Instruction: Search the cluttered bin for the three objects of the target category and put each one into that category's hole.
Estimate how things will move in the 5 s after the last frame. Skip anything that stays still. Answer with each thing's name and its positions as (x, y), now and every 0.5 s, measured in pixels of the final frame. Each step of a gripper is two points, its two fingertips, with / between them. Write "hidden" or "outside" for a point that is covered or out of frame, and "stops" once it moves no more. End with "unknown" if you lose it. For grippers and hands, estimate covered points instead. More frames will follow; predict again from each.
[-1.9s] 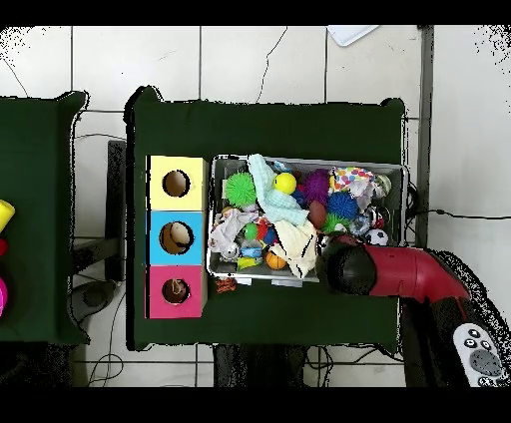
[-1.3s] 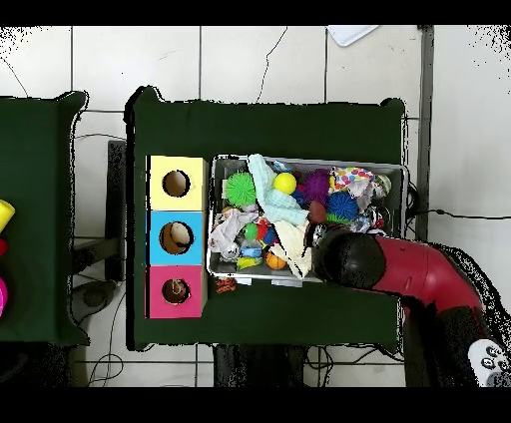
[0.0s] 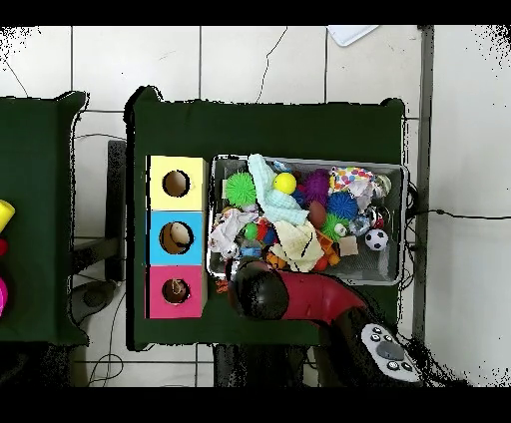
gripper: (242, 260)/(257, 261) (226, 269)/(241, 269) (225, 266)/(239, 267) (225, 268)/(240, 268) (224, 280)/(239, 281) (218, 302)/(233, 303) (213, 315)/(227, 315) (216, 320)/(231, 320) (221, 317)/(236, 317) (223, 309)/(238, 310) (224, 303)/(238, 304)

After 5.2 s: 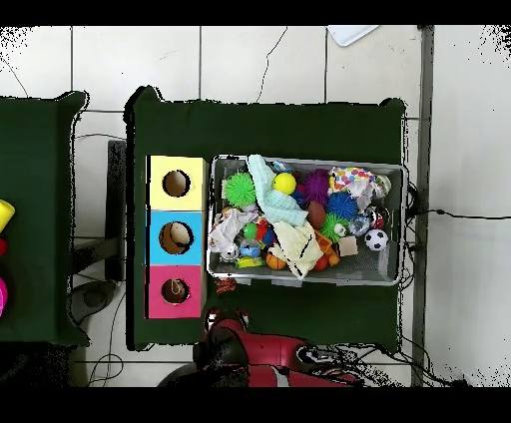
gripper: (223, 306)/(237, 307) (218, 312)/(232, 312) (217, 313)/(231, 314) (217, 313)/(231, 314) (217, 314)/(231, 314) (217, 312)/(231, 312) (218, 308)/(232, 308) (222, 302)/(236, 302) (222, 302)/(236, 302) (224, 300)/(238, 300) (226, 289)/(241, 290)

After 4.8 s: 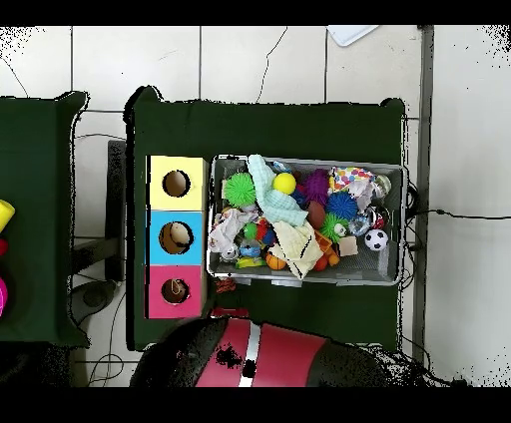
orange striped plush tiger: (226, 285) (226, 285) (228, 285) (228, 285) (224, 286) (230, 285) (233, 284) (233, 284) stops
pink bowl: (0, 297) (0, 297) (0, 294) (0, 279) (0, 282) (0, 285) (0, 295) (0, 301) (0, 299) (0, 295) hidden
gripper: (225, 296)/(240, 297) (227, 285)/(242, 285) (229, 279)/(244, 280) (229, 283)/(243, 284) (220, 291)/(234, 292) (216, 296)/(230, 296) (216, 295)/(230, 295) (217, 293)/(232, 293) (221, 286)/(235, 286) (224, 285)/(238, 286) (225, 288)/(239, 288)

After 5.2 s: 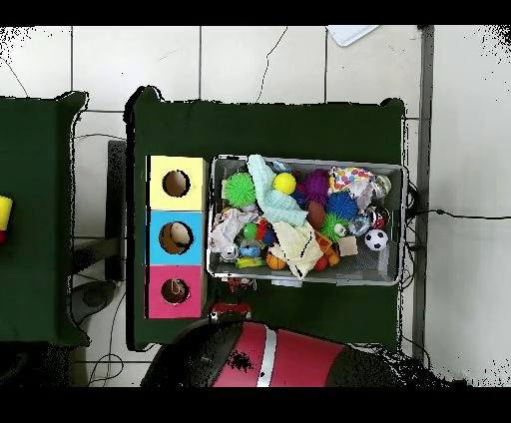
gripper: (226, 288)/(241, 289) (231, 292)/(246, 292) (232, 292)/(246, 292) (233, 290)/(247, 290) (235, 290)/(248, 290) (244, 290)/(244, 290) (242, 290)/(246, 290) (238, 288)/(252, 288) (239, 282)/(253, 282) (236, 286)/(251, 286) (236, 285)/(251, 285)

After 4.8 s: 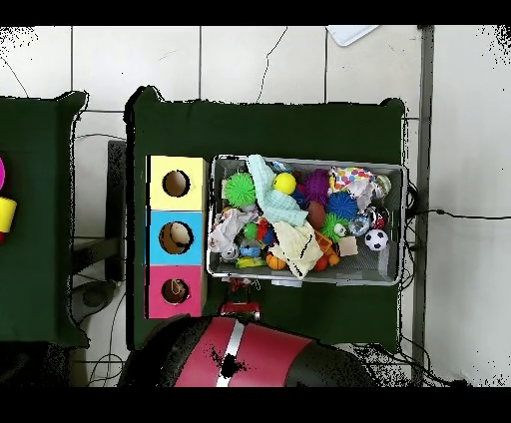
orange striped plush tiger: (240, 283) (240, 283) (240, 283) (240, 283) (241, 283) (244, 283) (247, 283) (248, 283) (252, 285) (256, 289) (255, 290)
gripper: (236, 285)/(251, 285) (237, 285)/(251, 285) (239, 285)/(253, 285) (238, 289)/(252, 289) (241, 288)/(249, 288) (245, 288)/(245, 288) (251, 284)/(251, 284) (255, 289)/(255, 289) (254, 286)/(254, 286) (253, 285)/(253, 285) (251, 296)/(252, 296)

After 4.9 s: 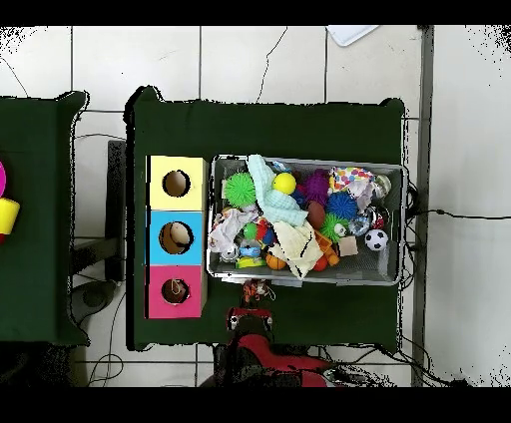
yellow cup: (6, 215) (6, 215) (6, 215) (6, 216) (9, 220) (13, 223) stops
gripper: (251, 296)/(252, 296) (240, 302)/(255, 302) (242, 299)/(256, 299) (249, 301)/(264, 302) (255, 301)/(269, 301) (254, 295)/(269, 295) (254, 290)/(268, 290) (253, 286)/(268, 286) (253, 284)/(267, 284) (258, 283)/(263, 283) (263, 283)/(263, 283)

